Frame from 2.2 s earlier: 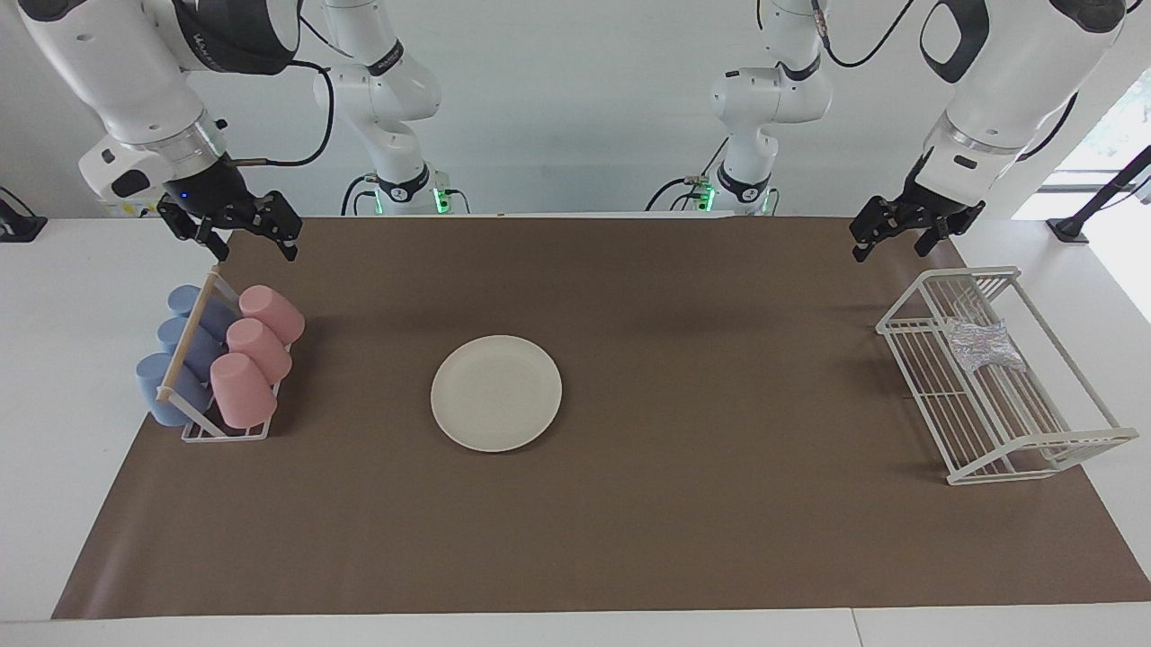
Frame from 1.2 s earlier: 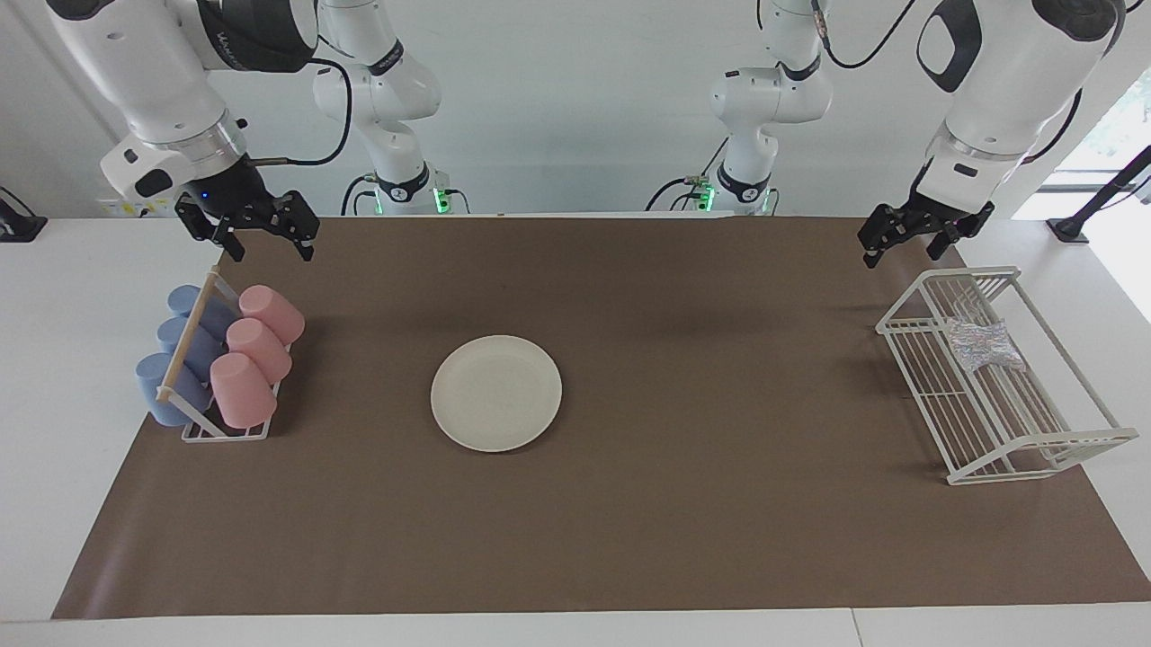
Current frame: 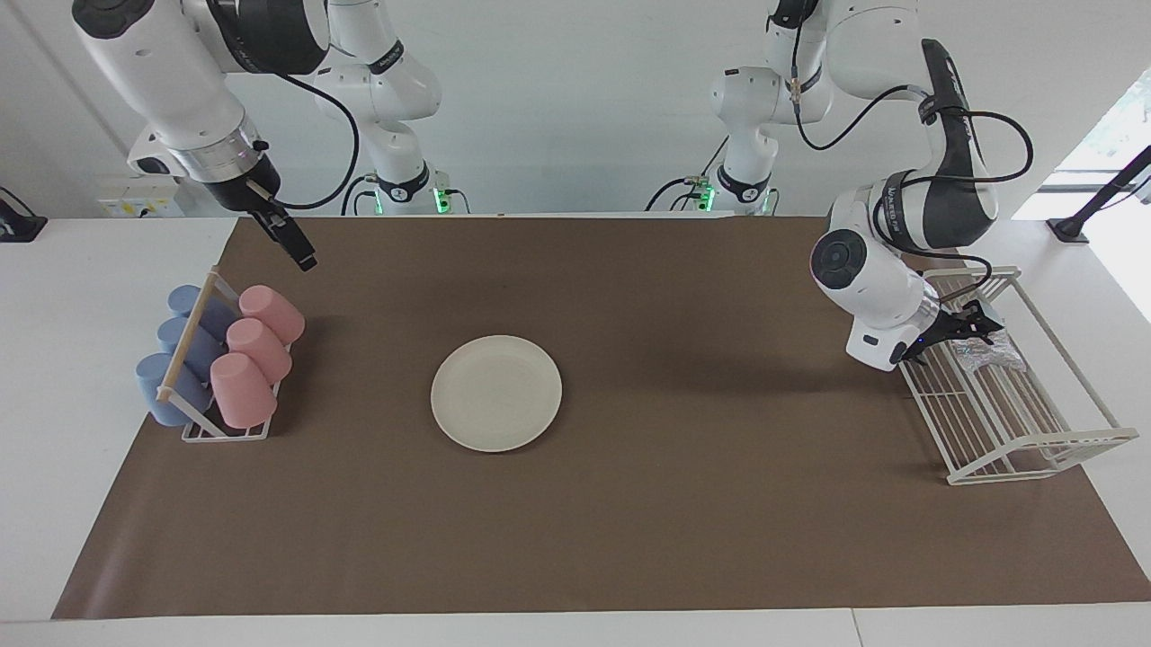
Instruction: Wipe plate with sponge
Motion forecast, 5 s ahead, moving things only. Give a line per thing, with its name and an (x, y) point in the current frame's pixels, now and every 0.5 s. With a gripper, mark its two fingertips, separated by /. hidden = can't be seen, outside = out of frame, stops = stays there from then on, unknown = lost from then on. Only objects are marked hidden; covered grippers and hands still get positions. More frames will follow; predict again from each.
silver mesh sponge: (984, 345) (984, 345) (987, 343) (972, 340) (899, 330) (782, 311) (696, 293) (640, 266) (601, 238) (585, 221) (583, 218)
robot's left gripper: (928, 359)/(989, 338) (936, 350)/(993, 327) (963, 341)/(970, 337) (960, 337)/(962, 337) (884, 317)/(886, 316) (790, 295)/(792, 295) (713, 282)/(714, 282) (662, 252)/(662, 253) (626, 220)/(627, 221) (609, 203)/(610, 204) (611, 199)/(611, 200)
robot's right gripper: (275, 232)/(309, 266) (299, 227)/(316, 270) (324, 226)/(329, 272) (351, 221)/(354, 267) (359, 216)/(363, 262) (405, 201)/(412, 246) (409, 200)/(415, 245) (479, 188)/(481, 232) (541, 187)/(545, 225) (574, 190)/(579, 226) (572, 193)/(576, 222)

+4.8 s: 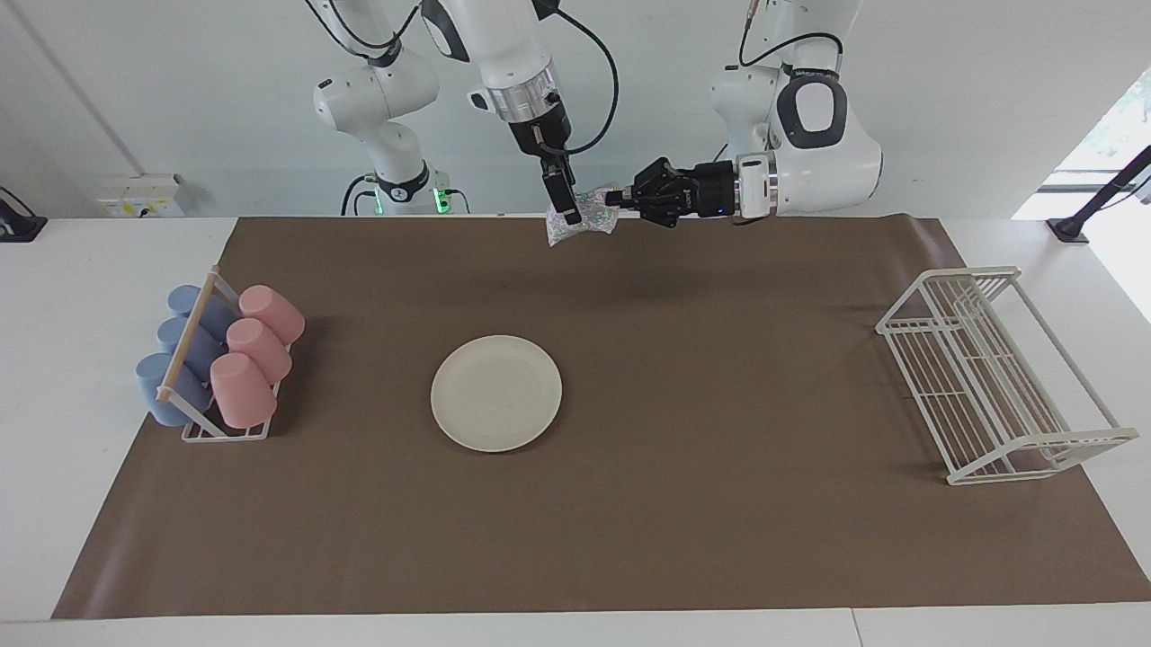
silver mesh sponge: (583, 217) (583, 219) (583, 218) (573, 222) (527, 291) (519, 350) (511, 364) (479, 383) (501, 380) (482, 391) (508, 382)
robot's left gripper: (610, 200)/(610, 201) (611, 198)/(611, 199) (610, 196)/(610, 197) (608, 187)/(614, 206) (628, 195)/(647, 225) (696, 233)/(727, 254) (734, 248)/(775, 263) (745, 252)/(788, 265) stops
robot's right gripper: (571, 188)/(576, 223) (574, 201)/(577, 220) (575, 210)/(575, 214) (570, 214)/(570, 217) (512, 292)/(513, 295) (510, 356)/(511, 358) (503, 370)/(504, 373) (456, 388)/(457, 390) (519, 381)/(520, 383) (467, 401)/(469, 403) (506, 386)/(507, 388)

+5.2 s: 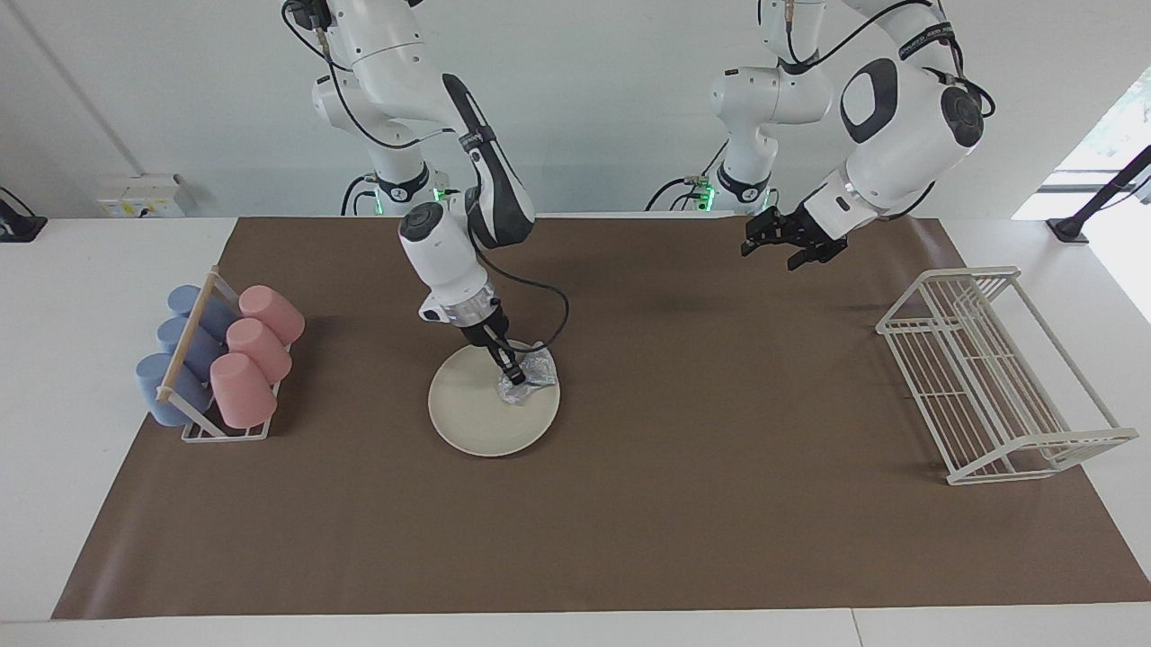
silver mesh sponge: (527, 374) (512, 357) (473, 307) (493, 242) (567, 220) (590, 225) (590, 225) (589, 225) (587, 226) (599, 234) (639, 255)
robot's left gripper: (746, 252)/(789, 265) (746, 253)/(789, 265) (731, 248)/(767, 261) (705, 235)/(724, 251) (662, 238)/(671, 251) (631, 236)/(642, 248) (621, 225)/(631, 236) (611, 226)/(613, 229) (613, 227)/(613, 228) (621, 233)/(622, 233) (660, 257)/(661, 257)
robot's right gripper: (518, 381)/(519, 383) (510, 370)/(512, 372) (461, 311)/(462, 314) (479, 239)/(480, 242) (564, 218)/(565, 221) (580, 223)/(580, 226) (580, 224)/(580, 227) (579, 225)/(580, 227) (579, 224)/(579, 227) (544, 208)/(557, 237) (447, 208)/(482, 242)

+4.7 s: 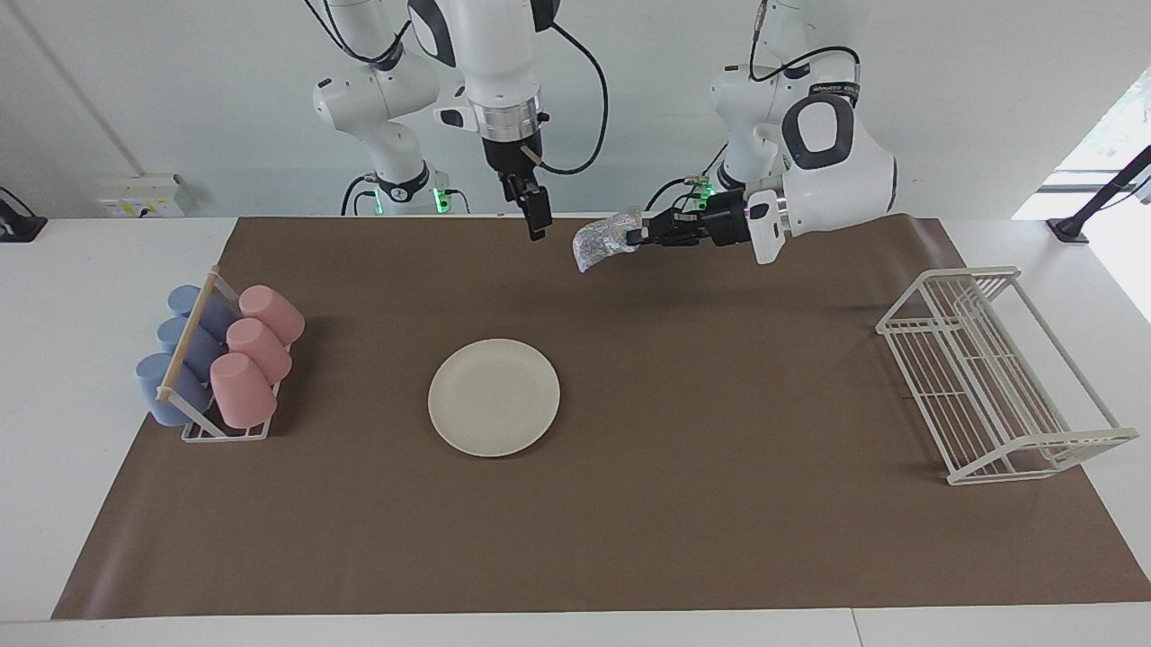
silver mesh sponge: (608, 239) (663, 265) (753, 279) (862, 287) (962, 303) (996, 318) (979, 324) (970, 325) stops
robot's left gripper: (632, 241)/(633, 241) (684, 267)/(685, 267) (770, 277)/(772, 276) (877, 272)/(880, 271) (972, 276)/(975, 274) (992, 312)/(995, 310) (966, 318)/(968, 316) (949, 332)/(977, 309) (930, 339)/(977, 300) (896, 340)/(943, 303) (877, 290)/(929, 266)
robot's right gripper: (512, 202)/(536, 238) (385, 218)/(426, 248) (287, 237)/(340, 251) (250, 242)/(310, 245) (232, 243)/(293, 244) stops

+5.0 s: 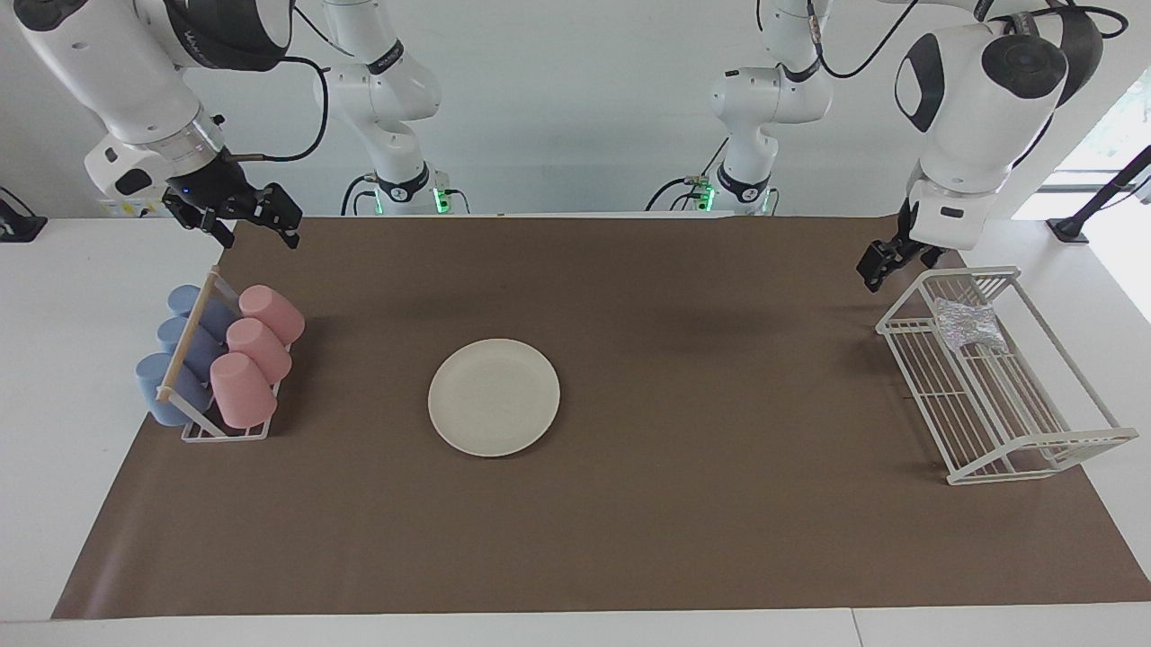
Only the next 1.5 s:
robot's left gripper: (875, 285)/(926, 263) (844, 234)/(901, 224) (837, 217)/(895, 213) (842, 223)/(900, 218)

